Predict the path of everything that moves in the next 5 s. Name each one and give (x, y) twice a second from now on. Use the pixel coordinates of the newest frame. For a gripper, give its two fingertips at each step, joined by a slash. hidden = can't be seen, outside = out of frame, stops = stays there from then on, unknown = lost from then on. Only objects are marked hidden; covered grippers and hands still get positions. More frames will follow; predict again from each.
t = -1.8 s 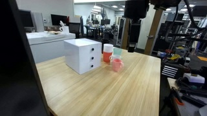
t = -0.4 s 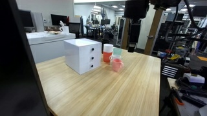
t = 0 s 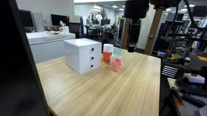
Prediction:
gripper: (129, 44)/(130, 52) (121, 38)/(118, 44) (118, 36)/(112, 40) (122, 34)/(114, 36) (129, 32)/(120, 33) (130, 42)/(120, 44) (127, 46)/(118, 49) (123, 47)/(114, 50) (119, 45)/(110, 47) (122, 46)/(113, 49) (124, 49)/(114, 51)

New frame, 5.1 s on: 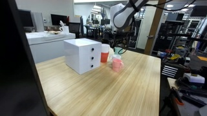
mint green cup: (118, 53) (119, 53) (120, 53) (119, 50) (116, 37) (113, 33) (109, 32) (106, 32) (103, 32) (101, 32) (104, 34)
gripper: (124, 49)/(115, 51) (125, 50)/(116, 52) (125, 51)/(117, 53) (123, 48)/(115, 50) (120, 36)/(112, 37) (117, 31)/(109, 32) (113, 32)/(106, 33) (110, 33)/(103, 34) (107, 33)/(100, 34) (106, 32)/(98, 33) (108, 33)/(100, 35)

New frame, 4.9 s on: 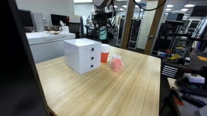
mint green cup: (103, 34) (107, 34) (109, 34) (109, 34) (109, 34) (108, 34) (107, 35) (106, 36) (106, 37) (107, 39) (107, 40)
gripper: (108, 33)/(100, 34) (112, 34)/(104, 35) (114, 33)/(107, 34) (114, 33)/(106, 35) (113, 34)/(106, 35) (113, 33)/(105, 35) (112, 34)/(104, 36) (111, 36)/(104, 37) (111, 37)/(103, 38) (111, 38)/(104, 40) (110, 39)/(103, 40)

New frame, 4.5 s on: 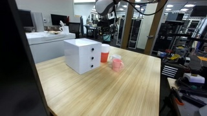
gripper: (111, 38)/(104, 40) (110, 39)/(103, 40) (112, 39)/(103, 40) (115, 38)/(106, 39) (114, 33)/(104, 34) (106, 34)/(95, 36) (103, 37)/(92, 39) (108, 34)/(97, 36) (116, 38)/(105, 41) (119, 41)/(108, 44) (118, 44)/(108, 47)

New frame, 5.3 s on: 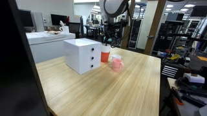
gripper: (116, 44)/(107, 47) (113, 46)/(109, 47) (111, 45)/(110, 45) (110, 40)/(110, 40) (112, 39)/(109, 40) (115, 38)/(108, 41) (115, 38)/(105, 42) (112, 38)/(102, 41) (106, 39)/(96, 42) (100, 40)/(90, 41) (99, 44)/(89, 46)

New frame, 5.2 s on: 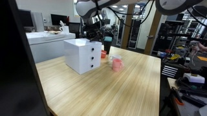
white plastic cup: hidden hidden hidden hidden hidden (100, 51) (99, 48) (94, 45) (97, 47) stops
gripper: (99, 44)/(89, 46) (99, 44)/(89, 47) (99, 46)/(90, 49) (101, 46)/(92, 50) (101, 47)/(95, 49) (100, 46)/(98, 47) (99, 45)/(98, 45) (95, 39)/(94, 39) (93, 36)/(92, 36) (94, 36)/(90, 37) (98, 34)/(88, 36)

